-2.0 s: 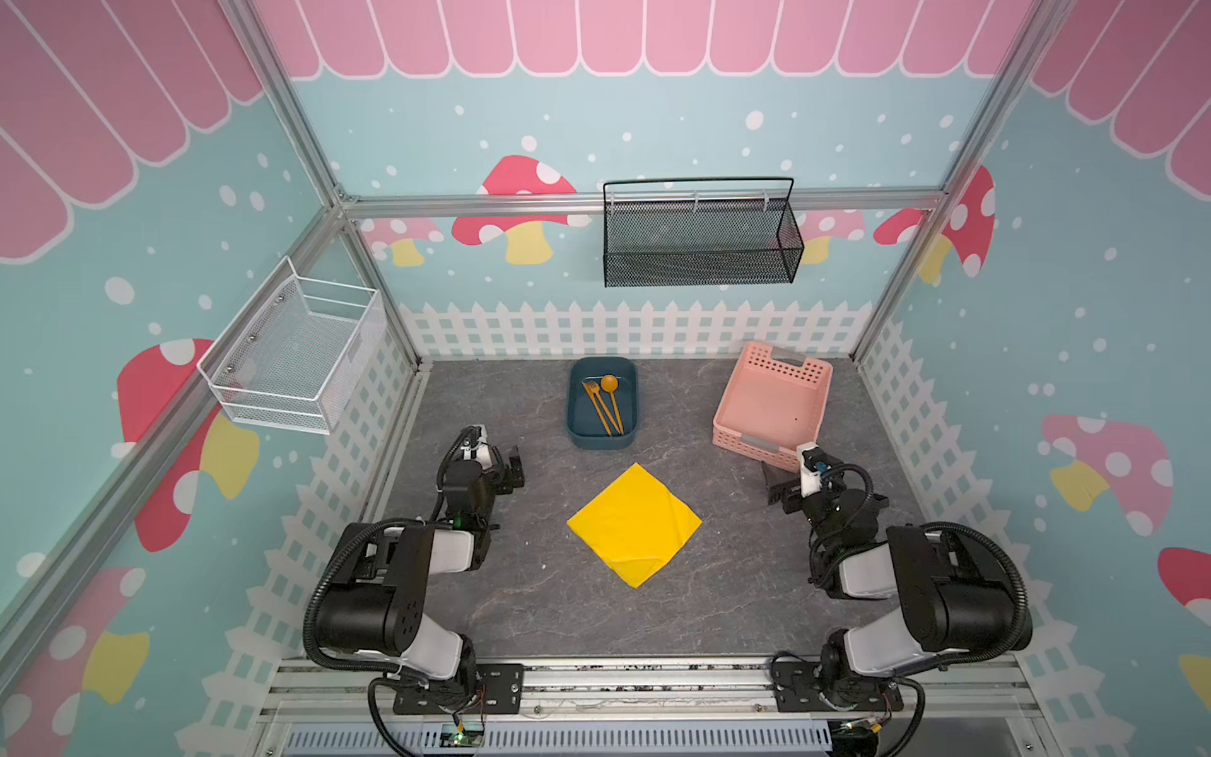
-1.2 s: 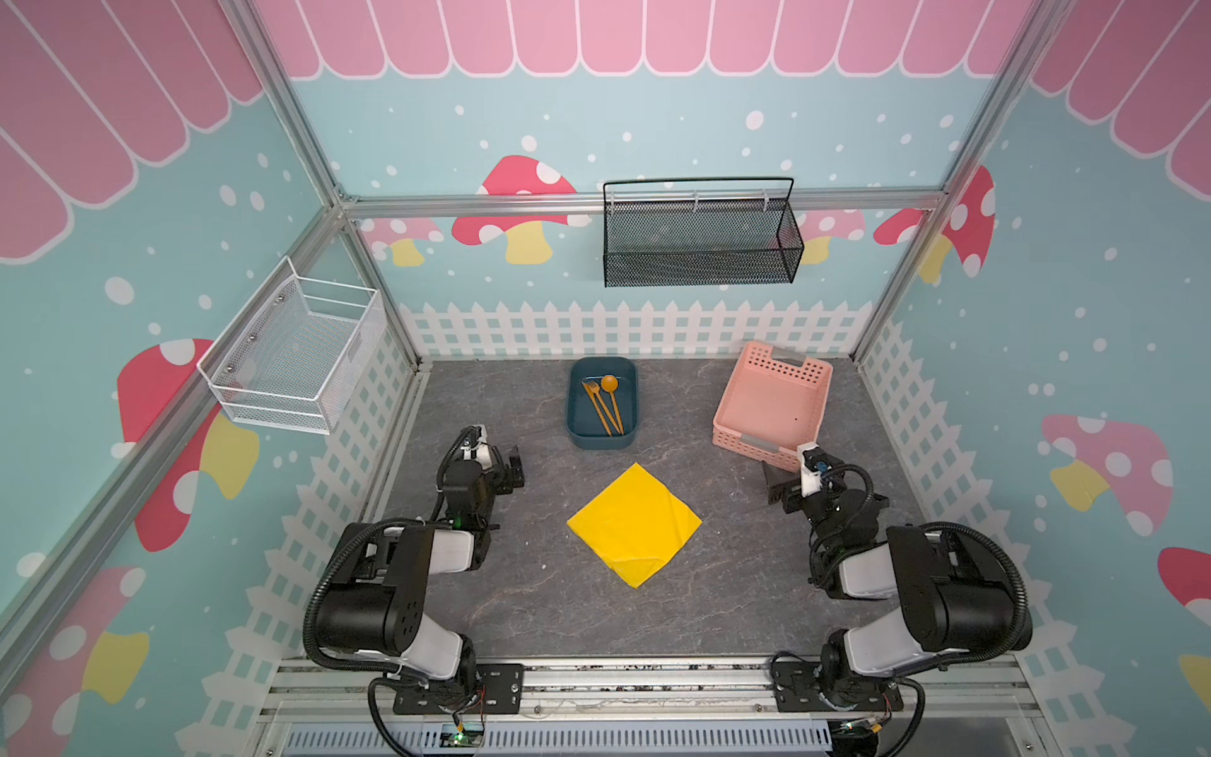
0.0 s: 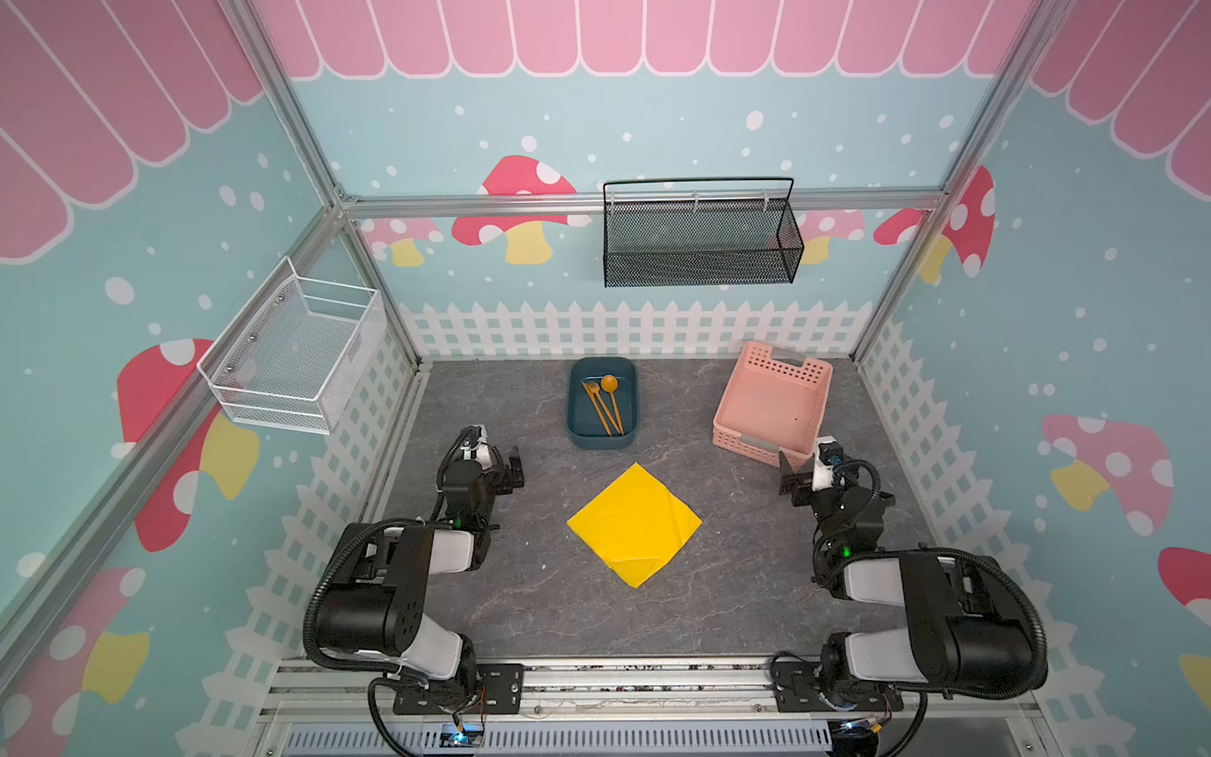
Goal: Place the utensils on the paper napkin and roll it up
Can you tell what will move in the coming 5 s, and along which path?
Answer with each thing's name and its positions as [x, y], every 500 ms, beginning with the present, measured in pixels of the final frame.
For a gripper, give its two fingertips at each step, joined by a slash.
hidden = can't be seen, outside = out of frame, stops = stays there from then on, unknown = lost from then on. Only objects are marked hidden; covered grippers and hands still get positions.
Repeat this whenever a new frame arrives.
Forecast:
robot's left gripper: [470, 452]/[515, 449] [465, 453]/[510, 448] [472, 400]/[516, 391] [562, 400]/[597, 396] [605, 387]/[625, 383] [611, 395]/[623, 391] [608, 401]/[617, 399] [600, 411]/[609, 409] [594, 406]/[603, 404] [590, 423]/[599, 422] [576, 443]/[585, 441]
robot's right gripper: [782, 452]/[828, 447] [783, 423]/[823, 421] [768, 411]/[796, 412] [750, 420]/[774, 420] stops

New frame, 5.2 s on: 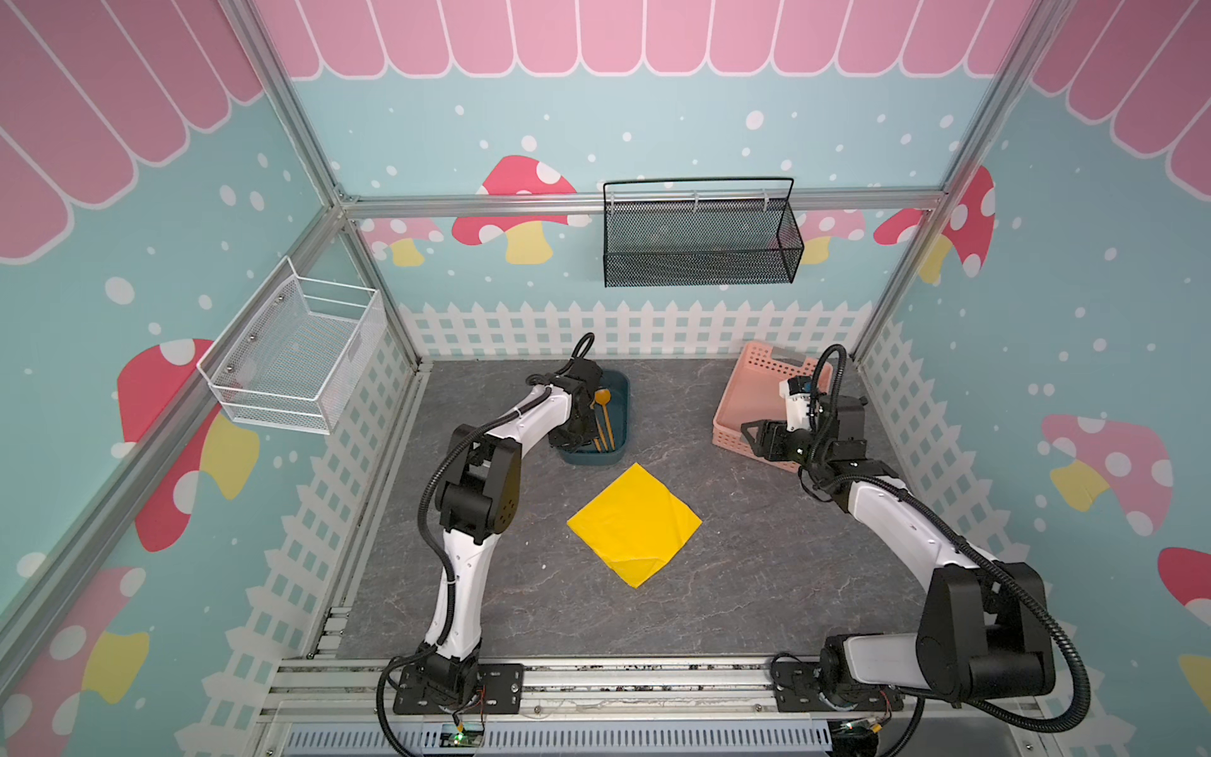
robot's left gripper: [570, 443]/[579, 442] [554, 450]/[563, 448] [562, 428]/[571, 426] [569, 406]/[577, 404] [553, 402]/[561, 400] [565, 406]/[573, 404] [585, 415]/[592, 414] [589, 424]/[595, 423] [591, 426]/[596, 424] [591, 425]/[594, 425] [586, 403]/[589, 403]

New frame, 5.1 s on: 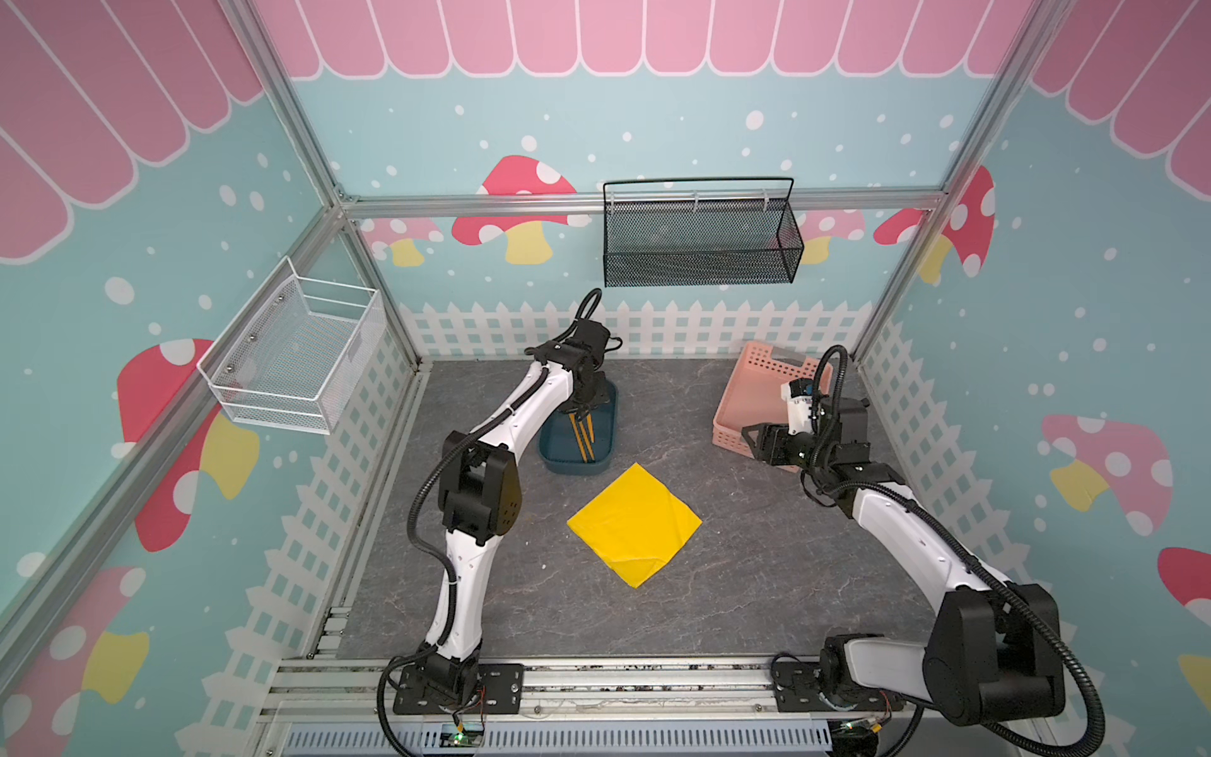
orange spoon: [588, 409] [598, 450] [617, 502] stops
robot's left gripper: [585, 403]/[587, 403] [597, 443]/[599, 443] [620, 497]/[621, 497] [619, 504]/[621, 504] [620, 515]/[622, 515] [619, 514]/[621, 514] [619, 514]/[621, 514] [620, 514]/[622, 513] stops

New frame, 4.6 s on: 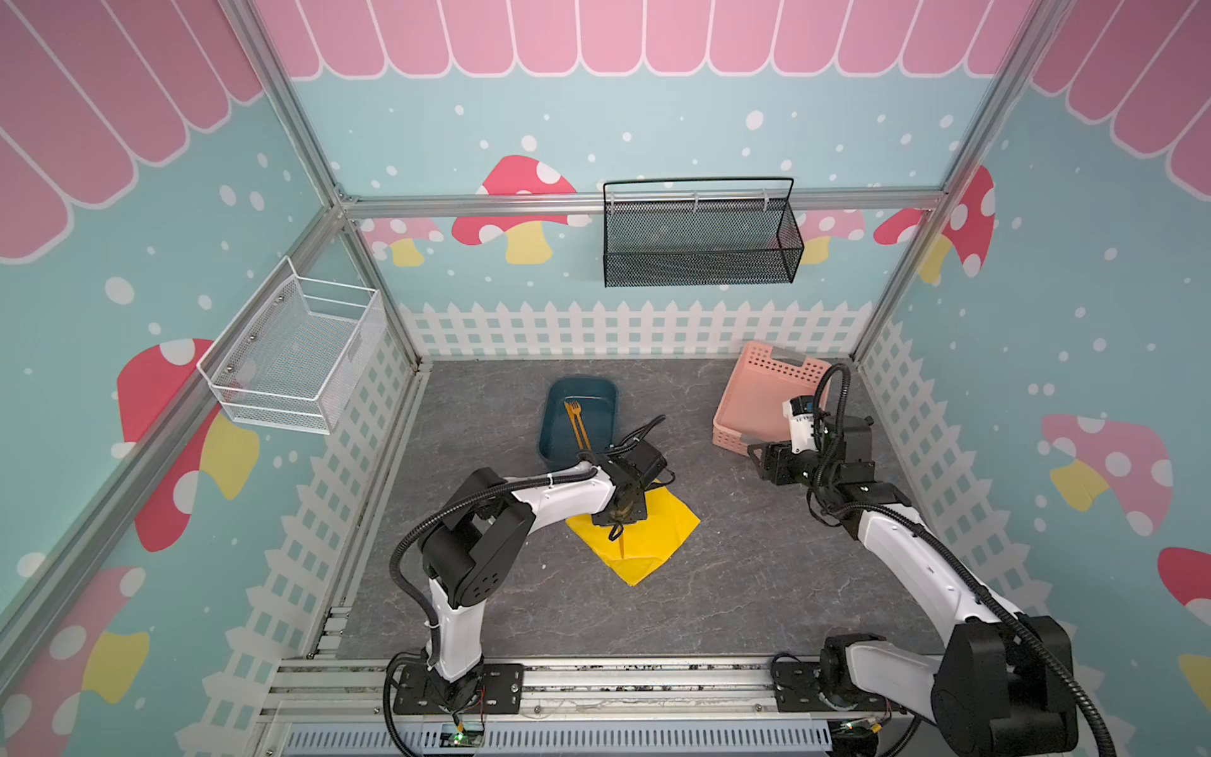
orange fork: [581, 430] [581, 430] [581, 430] [581, 430] [581, 430] [582, 431] [583, 432] [585, 433] [585, 433] [582, 423] [597, 403]
robot's left gripper: [617, 513]/[625, 512] [619, 495]/[628, 494] [591, 447]/[600, 446] [582, 420]/[589, 419] [581, 420]/[587, 419] [575, 424]/[582, 422] [579, 430]/[585, 428] [582, 434]/[587, 432] [583, 432]/[586, 432] [581, 419]/[583, 419] [591, 406]/[592, 406]
robot's right gripper: [749, 448]/[778, 445] [750, 446]/[779, 444] [751, 444]/[780, 441] [753, 436]/[783, 434] [753, 431]/[784, 427] [752, 433]/[783, 429] [752, 434]/[782, 430] [752, 434]/[782, 430] [752, 434]/[782, 430] [749, 434]/[780, 431] [734, 425]/[764, 422]

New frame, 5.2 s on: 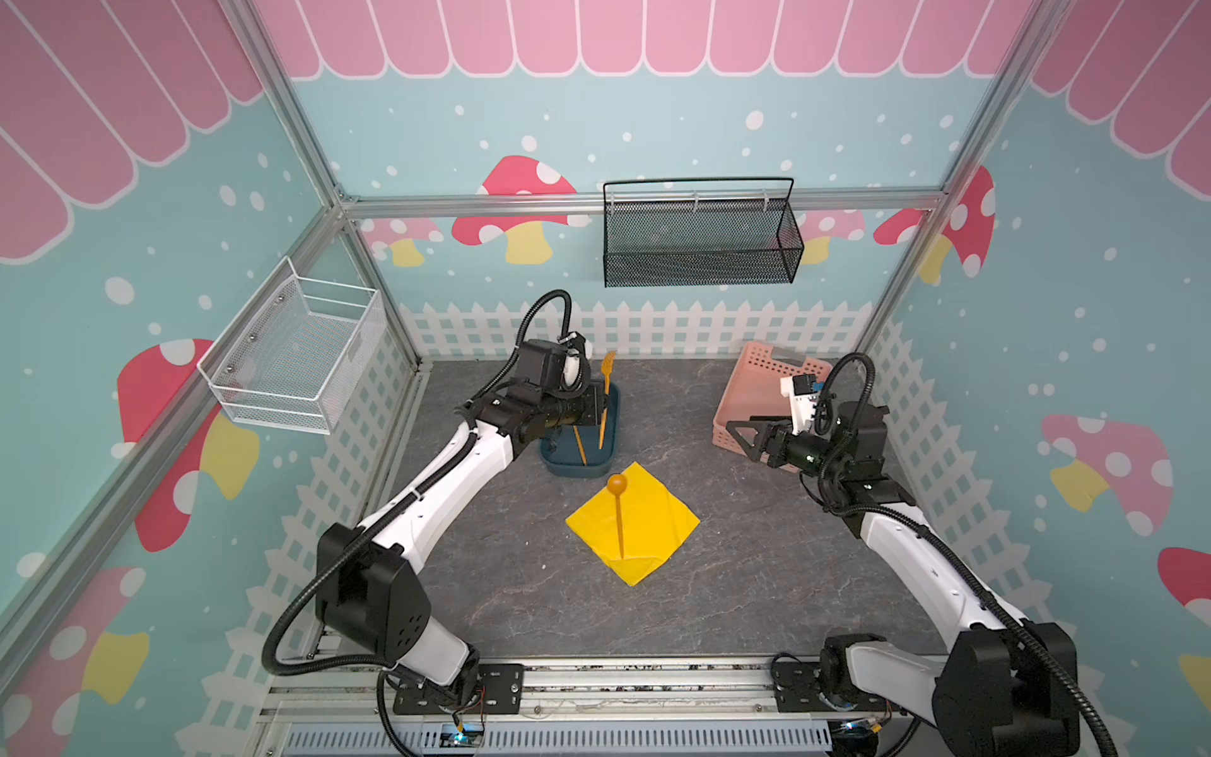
orange fork: [605, 396] [643, 392] [664, 411] [666, 414] [666, 414] [666, 414] [659, 411] [644, 439] [638, 484] [633, 508] [636, 513]
robot's left gripper: [606, 400]/[606, 400] [644, 403]/[644, 403] [662, 423]/[662, 424] [666, 428]/[666, 428] [666, 427]/[667, 427] [666, 428]/[667, 429] [650, 423]/[657, 439] [591, 415]/[605, 425] [556, 428]/[573, 434] [545, 442]/[564, 448] [544, 444]/[564, 451]
robot's right gripper: [728, 423]/[749, 419] [710, 414]/[715, 399] [691, 420]/[689, 395] [672, 417]/[670, 398] [664, 416]/[663, 404] [663, 413]/[663, 410] [660, 399]/[661, 397] [635, 424]/[637, 424] [637, 480]/[639, 480] [629, 496]/[631, 496] [631, 502]/[633, 503]

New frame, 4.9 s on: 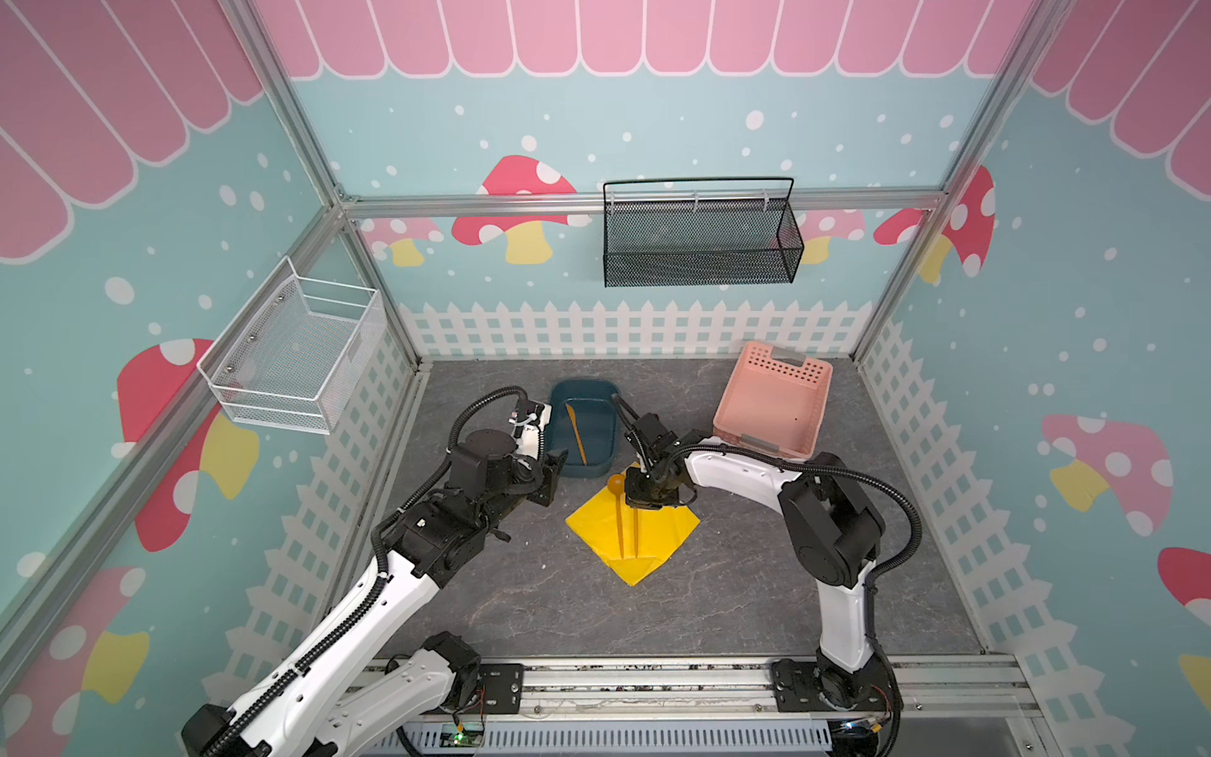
robot's right gripper: [633, 503]/[635, 504] [633, 503]/[635, 503] [634, 505]/[636, 505] [632, 503]/[634, 503] [629, 503]/[637, 504] [631, 502]/[634, 503] [629, 503]/[635, 503] [629, 503]/[634, 504] [626, 503]/[634, 503] [629, 490]/[639, 491] [674, 480]/[684, 482]

